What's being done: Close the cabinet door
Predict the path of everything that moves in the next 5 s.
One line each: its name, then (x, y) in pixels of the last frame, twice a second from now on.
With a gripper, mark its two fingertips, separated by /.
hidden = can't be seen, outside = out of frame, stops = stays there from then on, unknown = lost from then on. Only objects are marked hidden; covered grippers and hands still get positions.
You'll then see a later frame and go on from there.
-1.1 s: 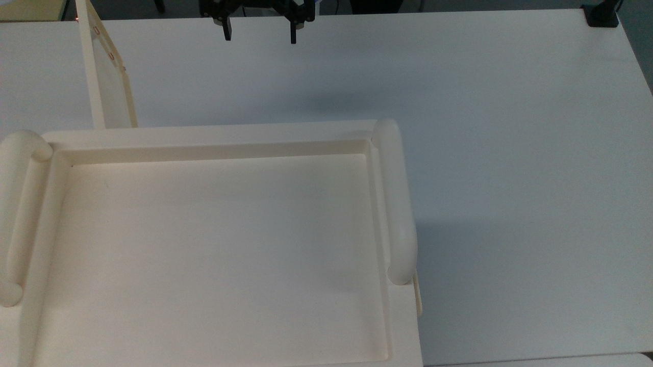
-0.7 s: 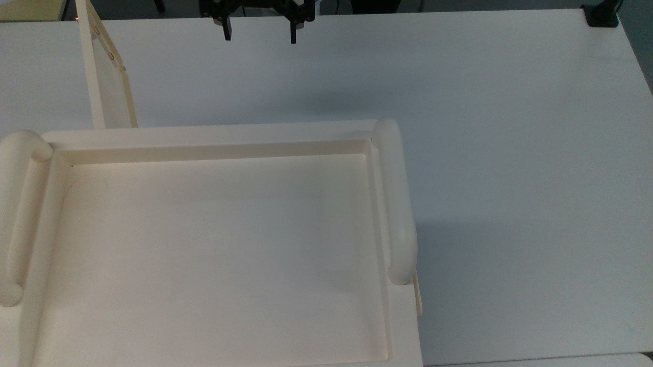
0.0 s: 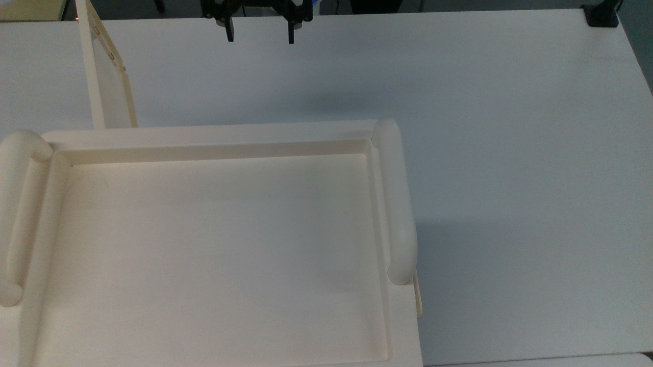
cream cabinet door: (108, 77) (108, 77) (108, 77) (108, 77) (108, 77) (108, 77) (109, 78) (194, 95) hidden hidden hidden
gripper: (234, 40)/(290, 41) (260, 42)/(264, 42) (254, 29)/(255, 29) outside outside (48, 11)/(49, 11) (48, 36)/(48, 36) (158, 70)/(158, 70) (178, 79)/(178, 79) (194, 100)/(195, 100) (240, 144)/(241, 144)

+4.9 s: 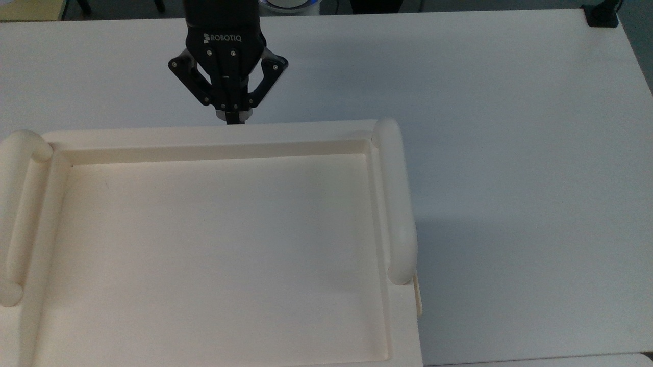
gripper: (236, 141)/(237, 141) (249, 149)/(250, 149) (250, 154)/(251, 154) (251, 158)/(252, 158) (264, 169)/(265, 169) (267, 178)/(267, 178) (267, 177)/(267, 177) (257, 144)/(257, 144) (266, 80)/(267, 80) (273, 35)/(284, 35) (224, 25)/(278, 25)

